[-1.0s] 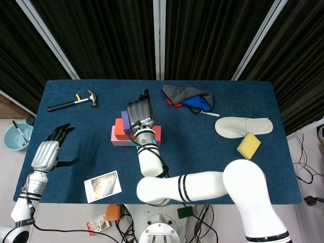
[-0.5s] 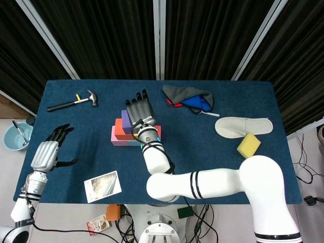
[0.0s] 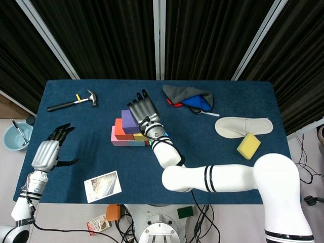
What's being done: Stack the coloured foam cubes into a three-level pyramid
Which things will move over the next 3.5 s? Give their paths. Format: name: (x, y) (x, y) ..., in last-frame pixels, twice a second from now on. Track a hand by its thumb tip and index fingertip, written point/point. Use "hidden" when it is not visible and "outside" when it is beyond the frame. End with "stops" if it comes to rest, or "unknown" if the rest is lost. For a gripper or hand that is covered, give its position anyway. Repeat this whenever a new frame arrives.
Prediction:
left robot hand: (78, 159)/(74, 128) (78, 159)/(74, 128) (79, 159)/(75, 128) (79, 159)/(75, 128) (80, 159)/(76, 128) (79, 158)/(76, 128) (79, 157)/(76, 127) (59, 154)/(52, 123)
right robot hand: (132, 123)/(129, 104) (131, 121)/(128, 103) (130, 121)/(128, 103) (131, 122)/(129, 104) (131, 122)/(130, 104) (132, 123)/(131, 105) (132, 125)/(130, 101) (183, 125)/(178, 89)

